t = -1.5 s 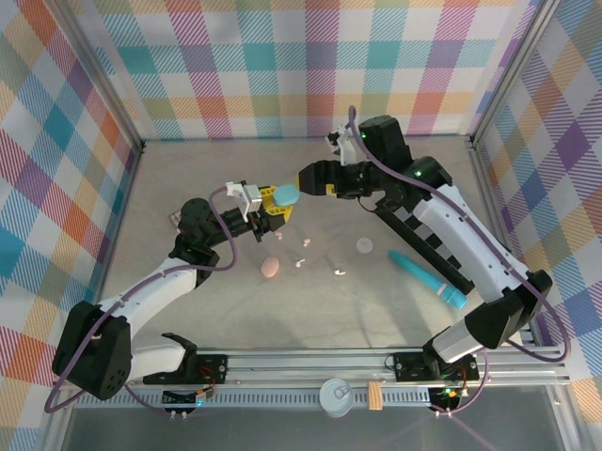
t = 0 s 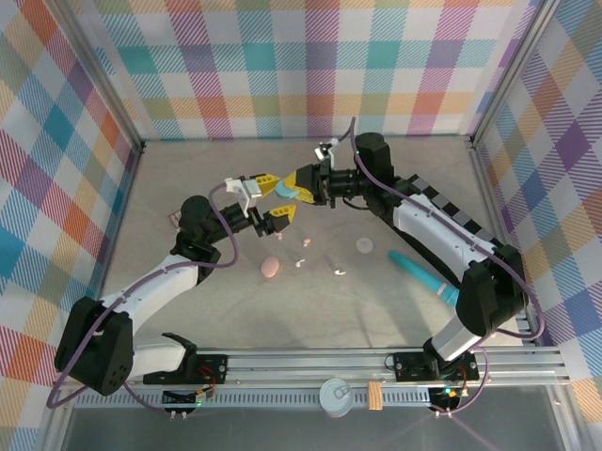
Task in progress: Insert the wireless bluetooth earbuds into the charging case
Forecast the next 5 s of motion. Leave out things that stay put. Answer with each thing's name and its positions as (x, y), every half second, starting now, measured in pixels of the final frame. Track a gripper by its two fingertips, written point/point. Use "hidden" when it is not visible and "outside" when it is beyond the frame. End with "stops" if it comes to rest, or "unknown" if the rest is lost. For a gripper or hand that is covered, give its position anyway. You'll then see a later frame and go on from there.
blue earbud case: (287, 190) (306, 196) (325, 202) (332, 205) stops
pink charging case: (270, 267) (270, 267) (270, 267) hidden hidden hidden hidden hidden (308, 228) (318, 229) (319, 224)
robot's left gripper: (281, 182)/(294, 204) (282, 198)/(303, 226) (283, 212)/(303, 239) (270, 217)/(295, 237) (253, 250)/(281, 261) (261, 262)/(278, 270) (262, 267)/(274, 272) (274, 244)/(285, 251) (304, 227)/(311, 237) (314, 226)/(319, 237) (313, 219)/(322, 237)
robot's right gripper: (288, 184)/(290, 189) (325, 185)/(329, 190) (328, 201)/(333, 205) (334, 187)/(358, 200) (343, 199)/(368, 206) (343, 200)/(367, 206) (344, 198)/(368, 204) (347, 192)/(368, 199) (338, 209)/(351, 218) (323, 223)/(330, 230) (323, 221)/(325, 225)

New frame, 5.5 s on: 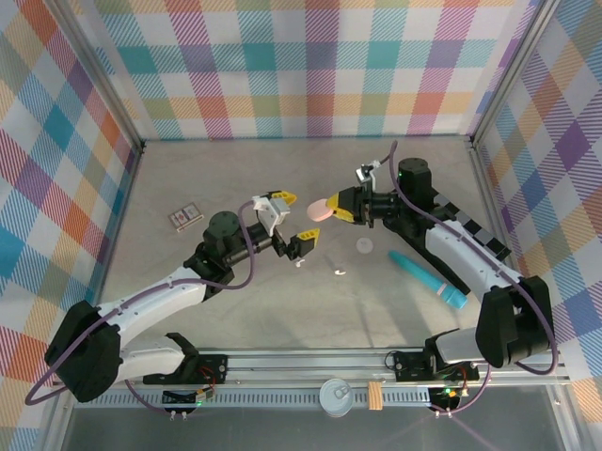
pink charging case: (321, 210) (318, 200) (315, 199) (313, 198) (321, 217) (344, 252) (362, 264) (364, 266) (367, 266) (368, 265) (358, 256)
robot's left gripper: (296, 199)/(317, 228) (297, 194)/(315, 221) (311, 193)/(321, 212) (313, 194)/(321, 211) (315, 196)/(322, 211) (316, 196)/(323, 211) (303, 193)/(318, 218) (295, 213)/(312, 239) (291, 215)/(308, 242) stops
robot's right gripper: (328, 206)/(329, 209) (330, 196)/(330, 199) (327, 194)/(326, 197) (325, 195)/(324, 198) (324, 197)/(324, 199) (329, 195)/(331, 204) (351, 211)/(370, 221) (352, 258)/(380, 259) (355, 267)/(376, 260) (358, 267)/(372, 262) (350, 251)/(361, 248)

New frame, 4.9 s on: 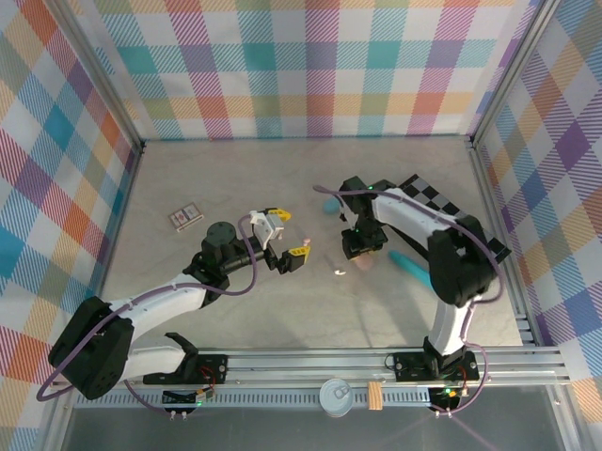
pink charging case: (363, 260) (350, 246) (351, 250) (345, 249) (337, 237) (340, 238) hidden hidden (321, 231) (313, 242) (307, 249)
robot's left gripper: (290, 217)/(308, 246) (301, 222)/(317, 247) (293, 221)/(311, 249) (287, 222)/(305, 251) (283, 223)/(302, 252) (283, 224)/(302, 253) (283, 224)/(302, 252) (281, 222)/(301, 250) (296, 230)/(306, 257) (307, 243)/(309, 262) (307, 246)/(308, 264)
robot's right gripper: (353, 257)/(364, 254) (328, 235)/(338, 232) (348, 259)/(359, 255) (333, 242)/(344, 238) (327, 241)/(345, 233) (331, 244)/(346, 237) (333, 244)/(343, 239) (328, 231)/(336, 224) (323, 250)/(327, 239) (318, 257)/(320, 245) (313, 262)/(314, 250)

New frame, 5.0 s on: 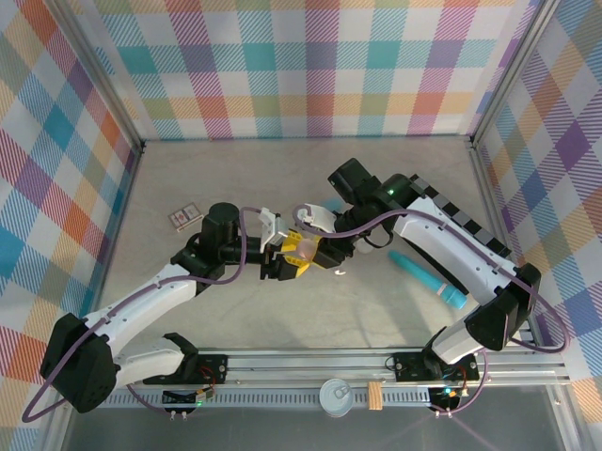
pink charging case: (307, 249) (308, 250) (308, 252) (307, 252) (307, 252) (308, 251) (309, 250) (309, 249) (308, 242) (301, 230) (294, 222)
robot's left gripper: (307, 246)/(308, 264) (308, 248)/(308, 264) (309, 249)/(309, 264) (309, 251)/(309, 266) (309, 253)/(309, 265) (310, 254)/(310, 265) (310, 251)/(310, 262) (309, 249)/(310, 260) (308, 248)/(309, 259) (300, 231)/(303, 242) (292, 224)/(295, 235)
robot's right gripper: (313, 262)/(314, 250) (314, 264)/(315, 252) (314, 266)/(315, 255) (314, 266)/(314, 254) (314, 266)/(315, 255) (317, 269)/(318, 249) (318, 258)/(321, 236) (322, 243)/(328, 222) (322, 228)/(332, 205) (343, 175)/(360, 169) (325, 212)/(339, 220)

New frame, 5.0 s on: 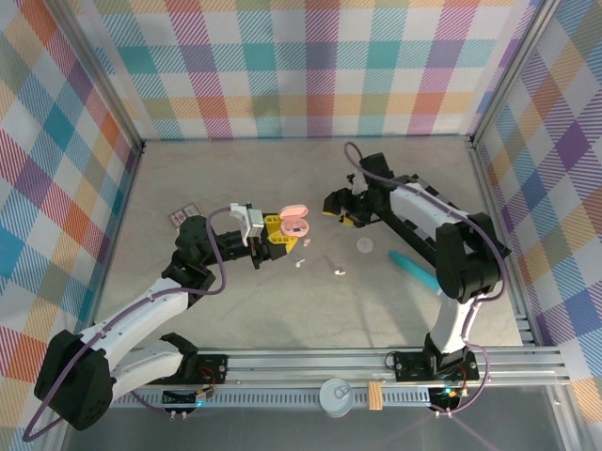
pink earbud: (307, 242) (307, 242) (307, 242) (306, 242) (307, 244) (327, 247) (332, 249) (338, 251) (340, 252) (340, 252) (338, 241)
robot's right gripper: (324, 212)/(338, 220) (305, 235)/(317, 243) (302, 235)/(311, 241) (302, 237)/(309, 241) (304, 239)/(309, 241) (325, 242)/(330, 243) (334, 246)/(343, 245) (334, 247)/(344, 247) (334, 248)/(341, 248) stops

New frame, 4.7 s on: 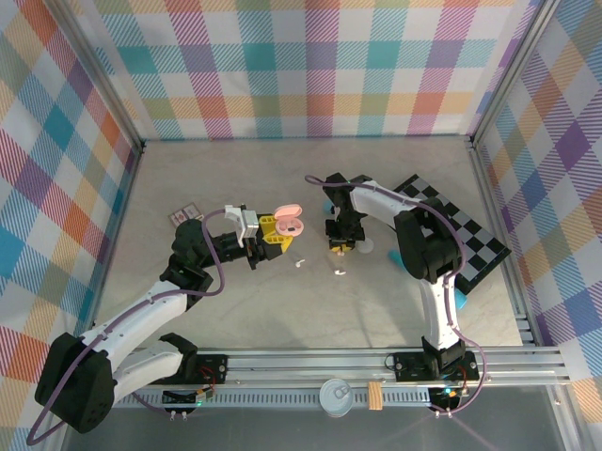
pink earbud: (340, 253) (337, 232) (333, 214) (322, 212) (307, 219) (300, 217) (297, 215) stops
robot's right gripper: (336, 250)/(341, 250) (332, 238)/(336, 239) (328, 207)/(331, 210) (328, 198)/(330, 200) (303, 212)/(305, 212) (297, 211)/(299, 210) (296, 210)/(297, 209) (294, 209)/(297, 209) (293, 210)/(298, 209) (294, 210)/(303, 207) (298, 209)/(307, 206)

